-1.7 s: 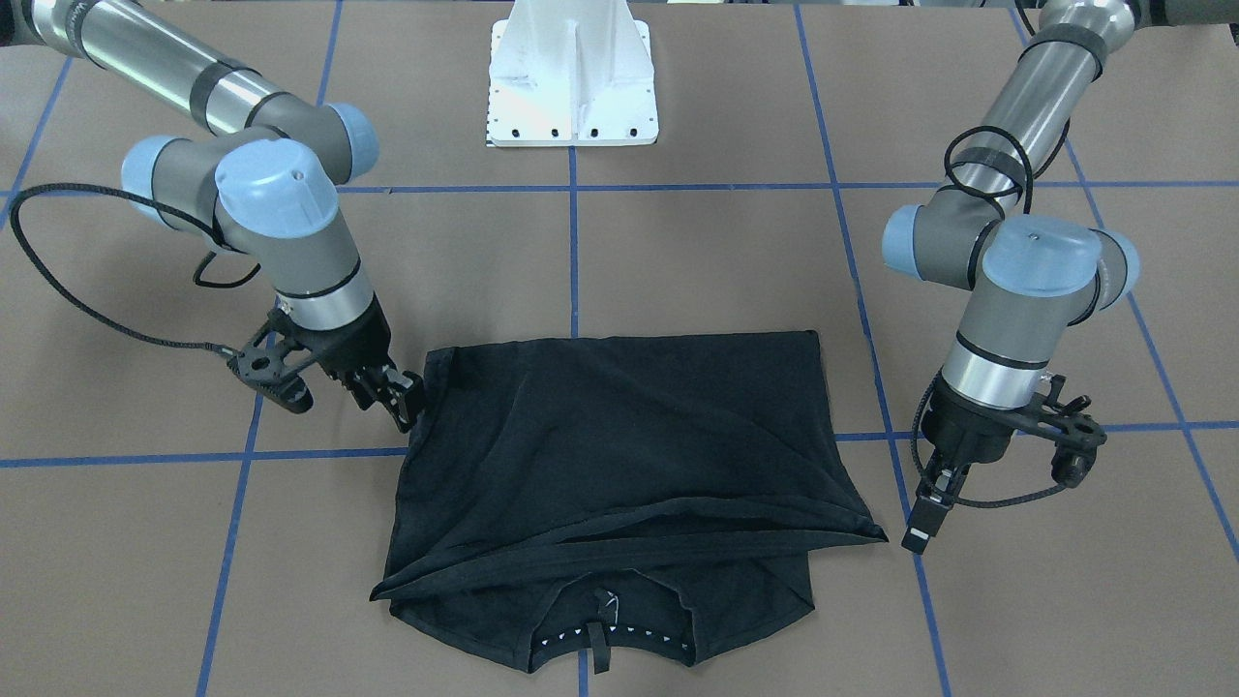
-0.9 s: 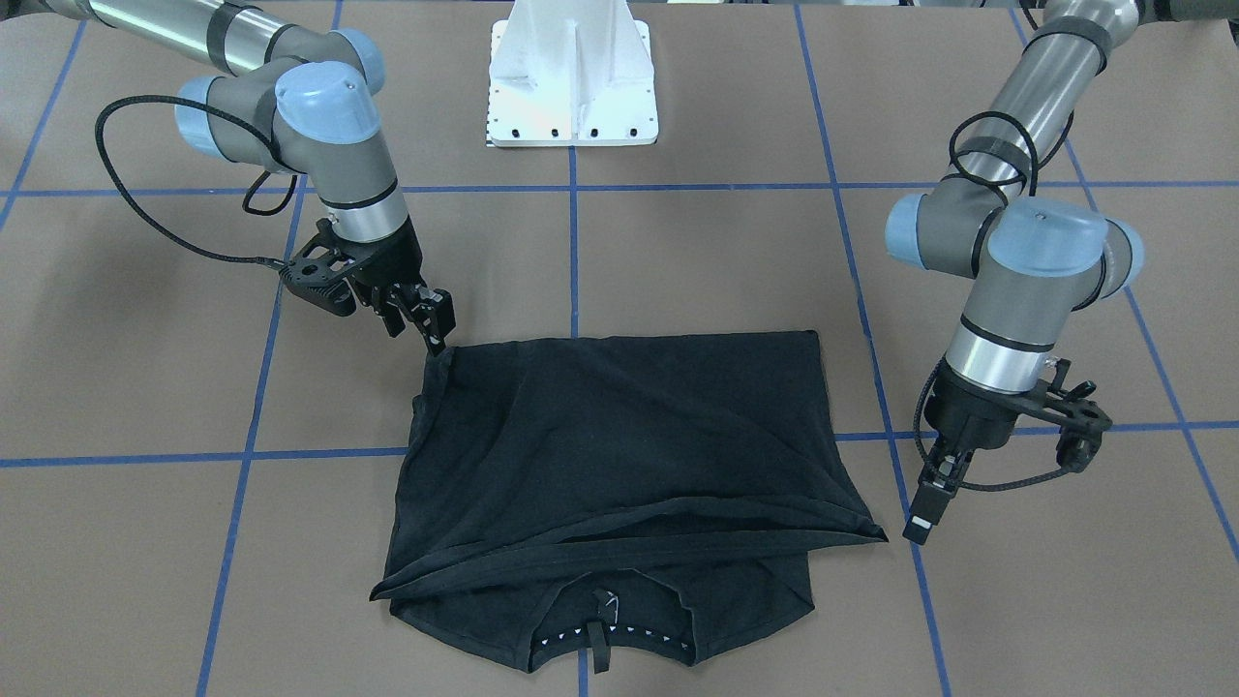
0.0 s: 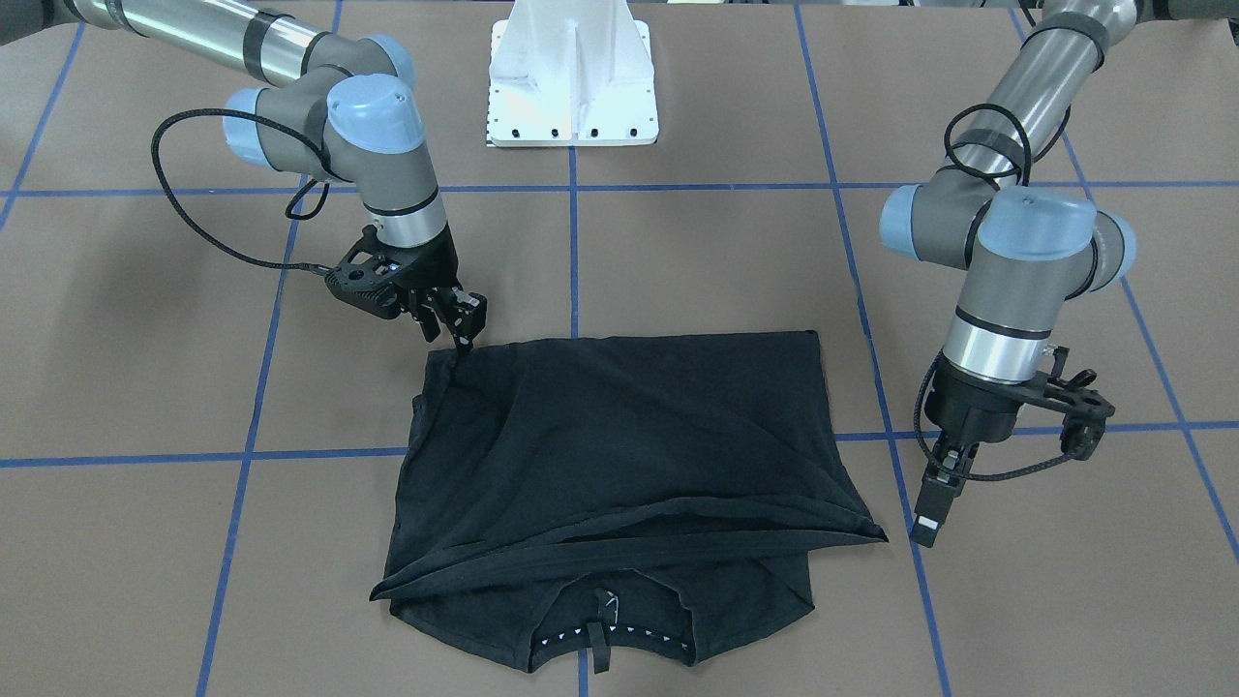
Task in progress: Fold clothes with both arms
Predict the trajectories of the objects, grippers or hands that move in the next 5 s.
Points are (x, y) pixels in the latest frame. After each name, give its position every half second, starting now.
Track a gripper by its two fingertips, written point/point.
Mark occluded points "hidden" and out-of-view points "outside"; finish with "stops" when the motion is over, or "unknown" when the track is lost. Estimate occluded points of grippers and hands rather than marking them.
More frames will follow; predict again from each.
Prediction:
black T-shirt: (619, 488) (619, 488) (619, 488) (615, 482) (588, 439) (561, 397) (549, 369) (539, 343) (529, 318) stops
robot's left gripper: (929, 525)/(921, 542) (930, 524)/(921, 541) (930, 523)/(922, 541) (930, 523)/(922, 541) (919, 520)/(911, 536) (862, 476)/(850, 490) (831, 433)/(816, 448) (802, 359)/(787, 373) (767, 292)/(752, 306) (760, 282)/(743, 298) (758, 281)/(741, 299)
robot's right gripper: (465, 353)/(435, 340) (464, 361)/(434, 348) (465, 366)/(441, 355) (448, 361)/(447, 360) (424, 295)/(423, 295) (450, 155)/(449, 155) (465, 83)/(435, 75) (464, 99)/(417, 86) (464, 164)/(420, 145) (461, 184)/(417, 164) (461, 192)/(417, 171)

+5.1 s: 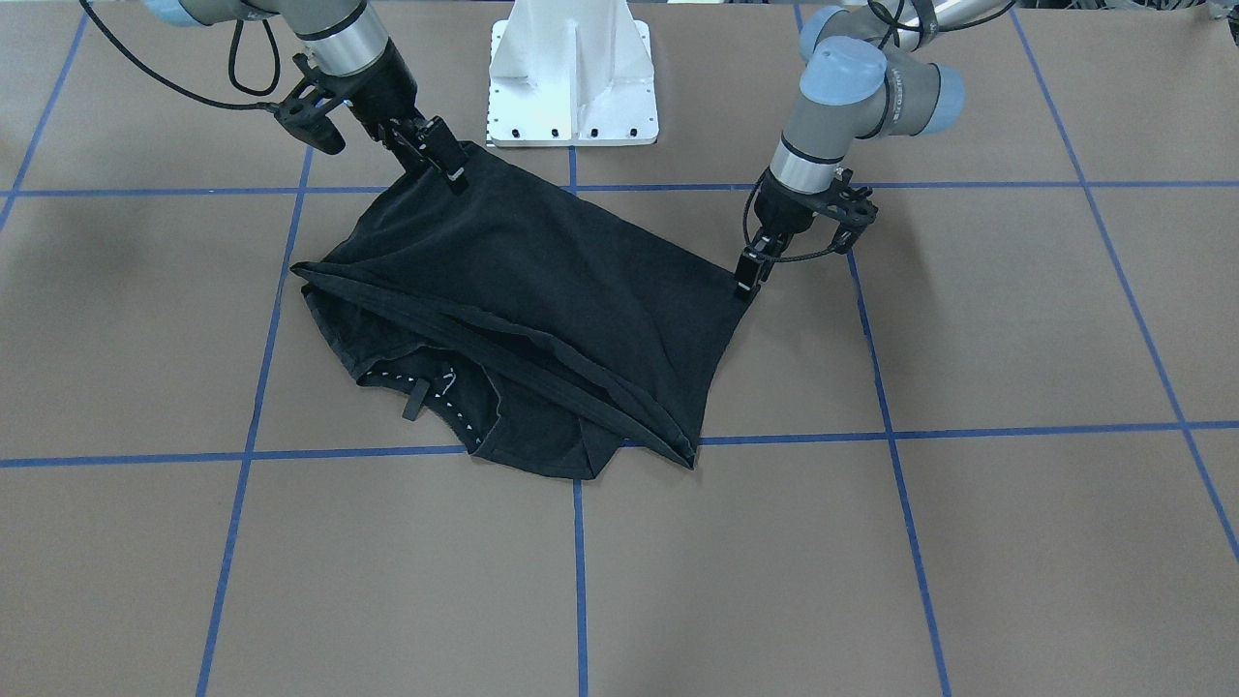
black T-shirt: (529, 318) (533, 323) (538, 328) (542, 356) (547, 412) (552, 445) (556, 448) stops
robot's left gripper: (758, 281)/(741, 299) (753, 283)/(739, 299) (740, 297)/(739, 297) (738, 412)/(737, 412) (706, 567)/(705, 567) (692, 608)/(683, 614) (726, 502)/(682, 518) (811, 386)/(757, 392) (842, 371)/(791, 379) stops
robot's right gripper: (462, 193)/(418, 172) (463, 195)/(419, 174) (463, 194)/(419, 173) (463, 195)/(418, 174) (465, 197)/(421, 177) (489, 203)/(444, 185) (502, 223)/(453, 208) (507, 207)/(446, 214) (486, 230)/(457, 241) (483, 251)/(463, 260) (487, 256)/(466, 265)

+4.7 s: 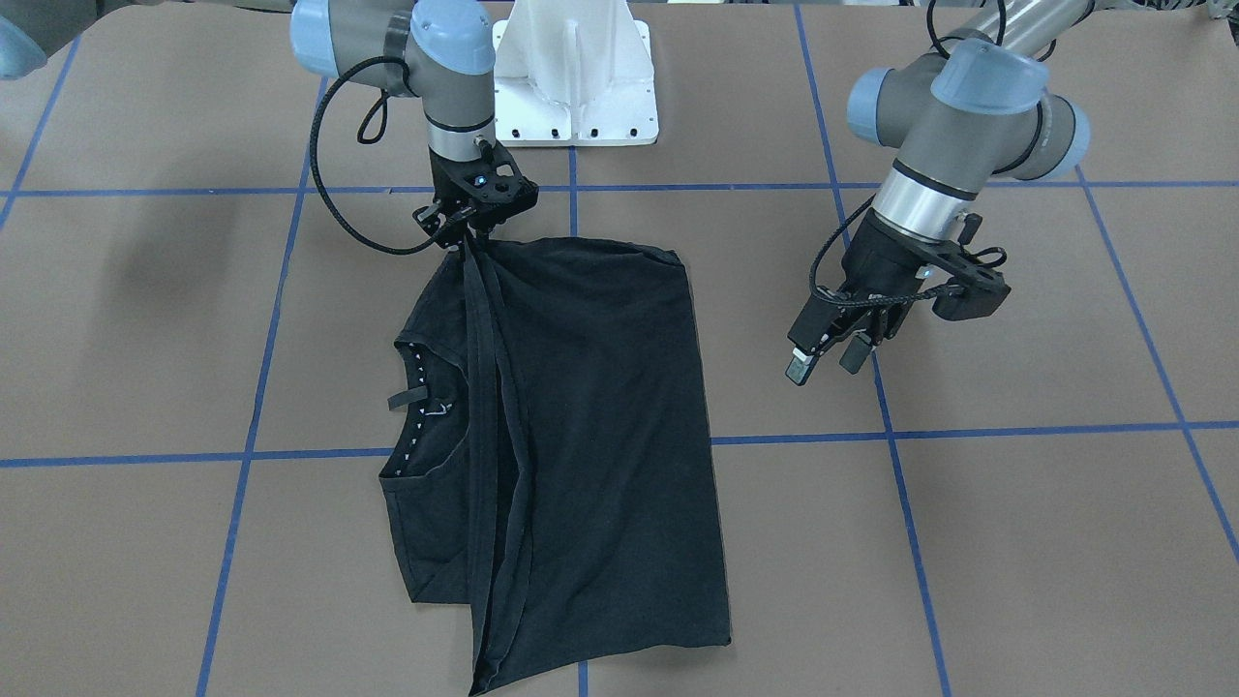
black T-shirt: (560, 451) (560, 451) (560, 451) (560, 451) (557, 447) (552, 442) (546, 437) stops
robot's right gripper: (486, 253)/(465, 262) (487, 257)/(466, 266) (477, 263)/(476, 263) (468, 267)/(468, 267) (433, 263)/(433, 263) (413, 241)/(413, 241) (424, 236)/(413, 238) (465, 236)/(411, 227) (456, 260)/(416, 236) (441, 266)/(406, 241) (444, 262)/(409, 238)

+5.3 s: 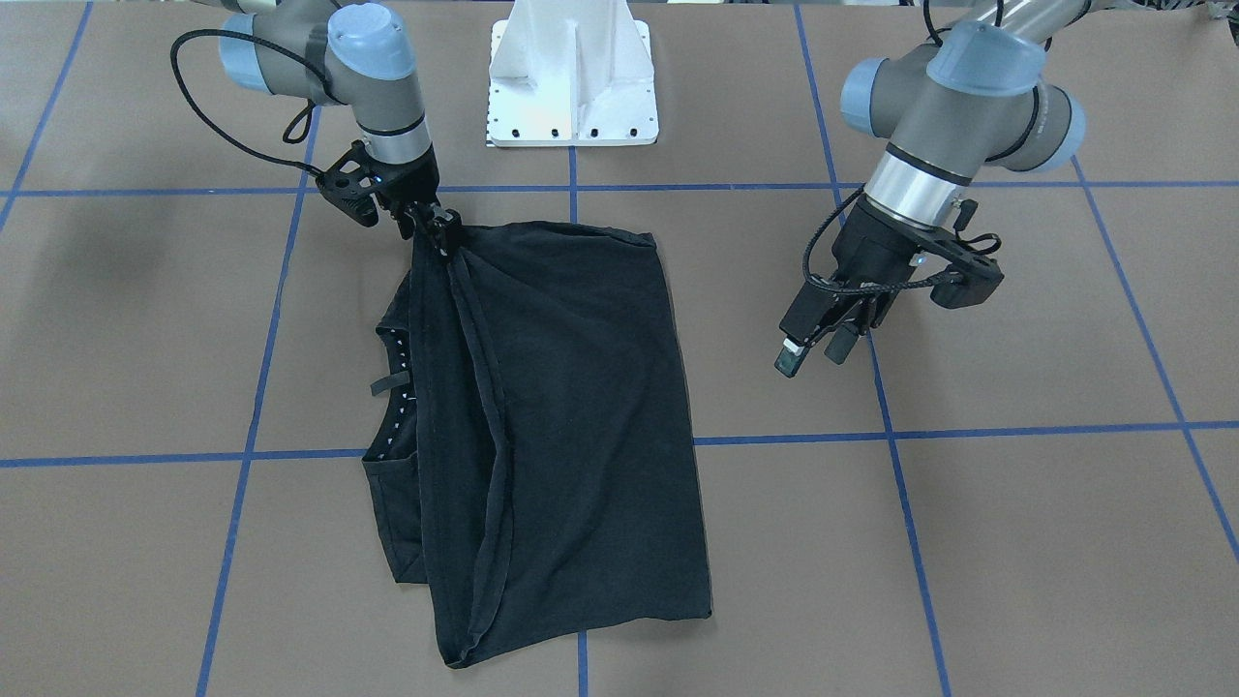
robot's right gripper: (445, 263)/(412, 239) (443, 267)/(410, 245) (439, 269)/(412, 250) (438, 270)/(412, 252) (427, 264)/(422, 260) (424, 261)/(424, 261) (432, 269)/(413, 255) (433, 274)/(409, 256) (435, 275)/(411, 259) (434, 274)/(413, 260) (423, 269)/(421, 268)

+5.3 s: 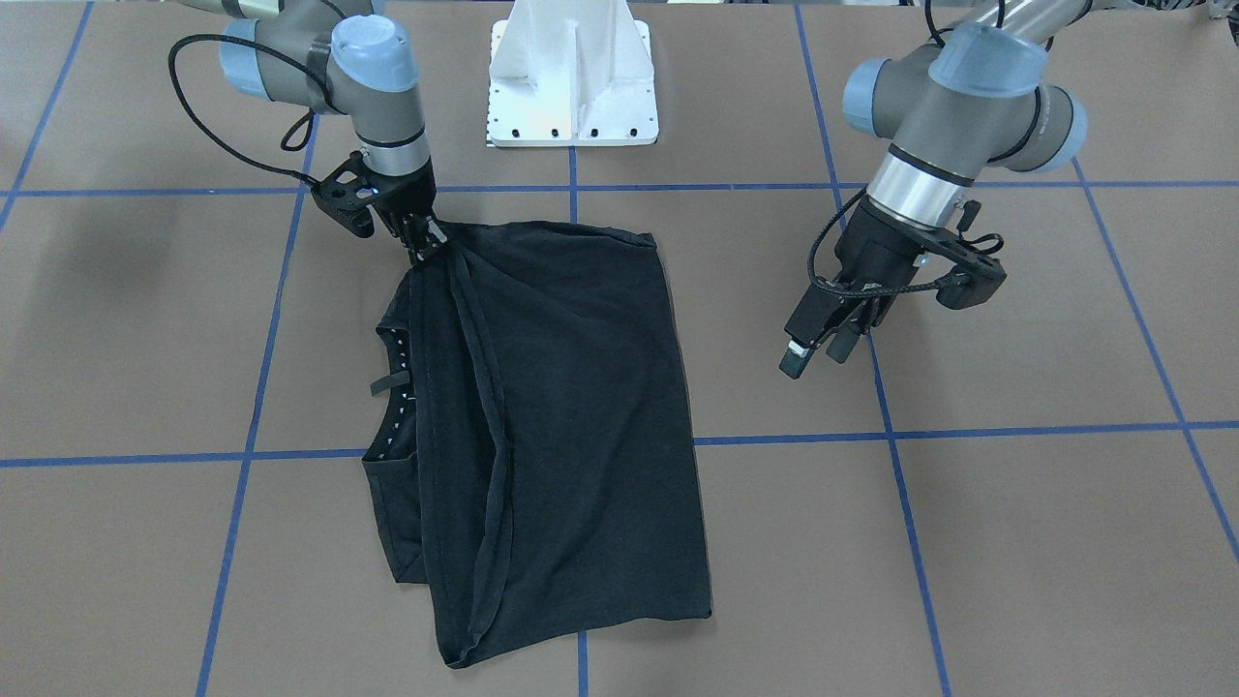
black T-shirt: (540, 432) (534, 421) (528, 411) (524, 404) stops
robot's left gripper: (833, 361)/(789, 374) (830, 359)/(788, 372) (759, 294)/(725, 304) (700, 237)/(673, 249) (666, 211)/(637, 223) (648, 208)/(619, 220) (647, 215)/(619, 226) (643, 218)/(616, 229) (642, 220)/(615, 231) (640, 225)/(613, 236) (627, 229)/(617, 233)
robot's right gripper: (422, 267)/(421, 266) (416, 252)/(415, 251) (417, 231)/(415, 230) stops

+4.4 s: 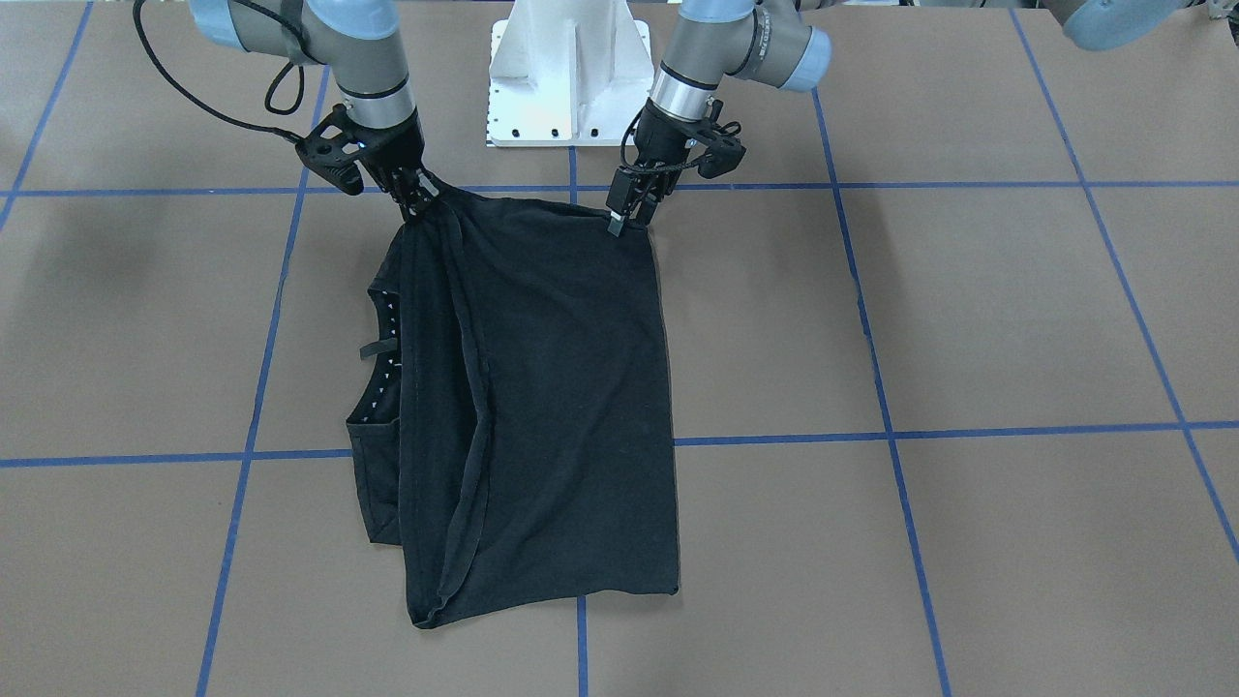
black T-shirt: (523, 403) (523, 399) (523, 396) (523, 390) (524, 367) (524, 344) (525, 356) (527, 388) (533, 416) (538, 440) (537, 444)
robot's left gripper: (641, 225)/(614, 236) (631, 229)/(615, 236) (621, 223)/(621, 223) (622, 193)/(622, 193) (620, 152)/(619, 152) (633, 156)/(632, 156) (664, 208)/(663, 208) (682, 302)/(682, 302) (689, 400)/(689, 401) (719, 492)/(703, 502) (766, 504)/(719, 532)
robot's right gripper: (415, 223)/(414, 222) (417, 222)/(415, 221) (417, 223)/(416, 222) (414, 211)/(412, 210) (392, 163)/(390, 162) (375, 174)/(374, 173) (378, 246)/(377, 245) (383, 304)/(381, 303) (391, 377)/(389, 375) (403, 495)/(394, 487) (406, 556)/(355, 519)

